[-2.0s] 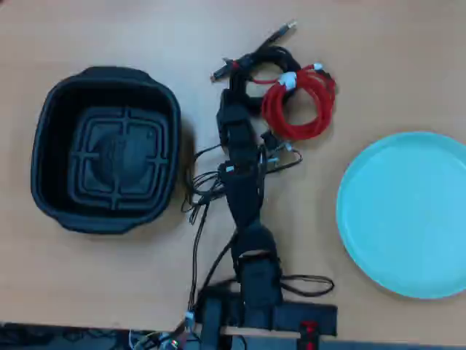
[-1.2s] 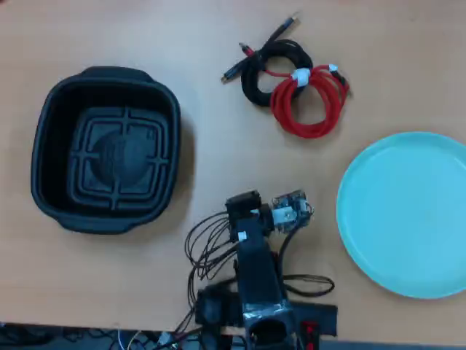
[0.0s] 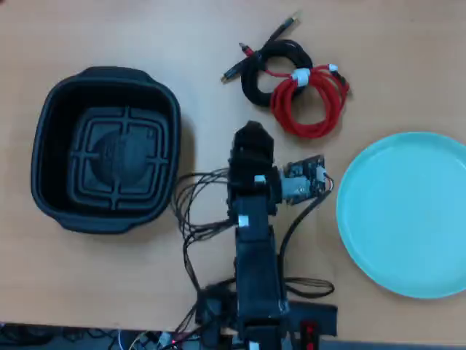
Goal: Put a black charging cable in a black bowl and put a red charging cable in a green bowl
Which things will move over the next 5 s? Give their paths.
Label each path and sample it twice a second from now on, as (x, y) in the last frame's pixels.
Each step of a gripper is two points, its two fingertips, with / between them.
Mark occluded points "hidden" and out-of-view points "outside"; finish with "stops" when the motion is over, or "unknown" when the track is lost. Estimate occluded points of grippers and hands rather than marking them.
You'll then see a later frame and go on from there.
black coiled charging cable: (272, 68) (272, 68) (272, 68) (272, 68) (272, 68) (272, 68) (272, 68) (273, 69) (271, 71) (265, 76) (233, 78)
red coiled charging cable: (307, 99) (307, 99) (307, 99) (307, 99) (307, 99) (307, 99) (308, 100) (310, 101) (311, 102) (309, 105) (283, 95)
black robot gripper: (250, 123)/(257, 123) (253, 120)/(261, 120) (228, 120)/(240, 125) (221, 77)/(233, 82) (231, 77)/(243, 84) (241, 77)/(253, 86) (249, 78)/(262, 92) (256, 81)/(268, 102) (260, 86)/(271, 106) (259, 97)/(267, 107) (234, 101)/(241, 107)

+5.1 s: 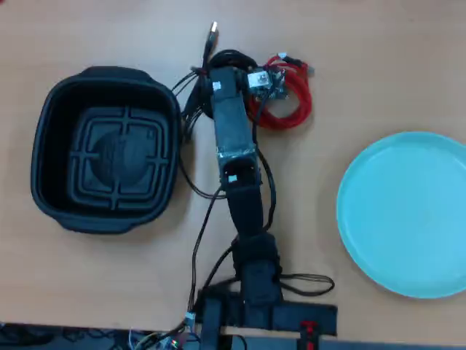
black coiled charging cable: (225, 79) (228, 76) (231, 74) (229, 73) (199, 82) (149, 106) (121, 127) (94, 137) (88, 140) (88, 141) (96, 142)
red coiled charging cable: (277, 92) (270, 99) (264, 107) (255, 115) (240, 121) stops
black square bowl: (106, 150) (106, 150) (106, 150) (106, 150) (106, 150) (106, 150) (106, 150) (106, 150) (98, 145) (98, 145) (90, 138)
black robot gripper: (228, 101)/(235, 107) (230, 101)/(238, 106) (233, 100)/(241, 104) (229, 101)/(238, 104) (201, 111)/(209, 112) (160, 131)/(168, 130) (135, 146)/(142, 143) (111, 150)/(117, 147) (100, 149)/(107, 145) (98, 148)/(106, 145) (96, 143)/(112, 149)

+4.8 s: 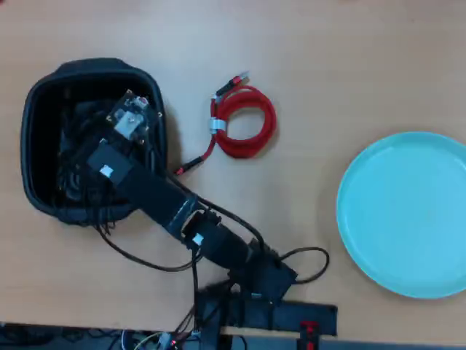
black coiled charging cable: (93, 141) (100, 144) stops
red coiled charging cable: (240, 121) (240, 121) (240, 121) (240, 121) (240, 121) (240, 121) (240, 121) (240, 121) (240, 121) (238, 123) (250, 120)
black square bowl: (94, 141) (84, 134) stops
black robot gripper: (96, 145)/(110, 148) (95, 139)/(116, 150) (132, 93)/(151, 104) (202, 87)/(215, 103) (228, 113)/(240, 133) (224, 124)/(236, 147) (224, 131)/(235, 153) (228, 136)/(237, 151) (232, 141)/(239, 149) (234, 141)/(241, 148) (244, 139)/(251, 145)

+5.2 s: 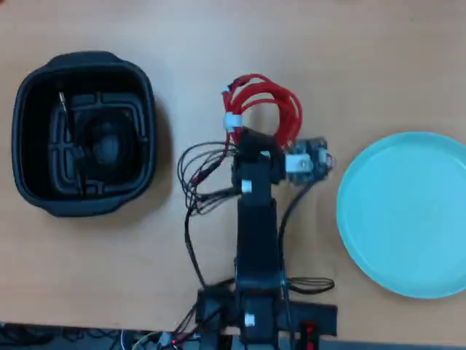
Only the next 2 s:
red coiled charging cable: (258, 118) (296, 142) (335, 163) (374, 183) (404, 200)
black robot gripper: (250, 139)/(257, 143) (284, 161)/(291, 166) (322, 177)/(327, 183) (361, 193)/(365, 201) (392, 206)/(395, 215)

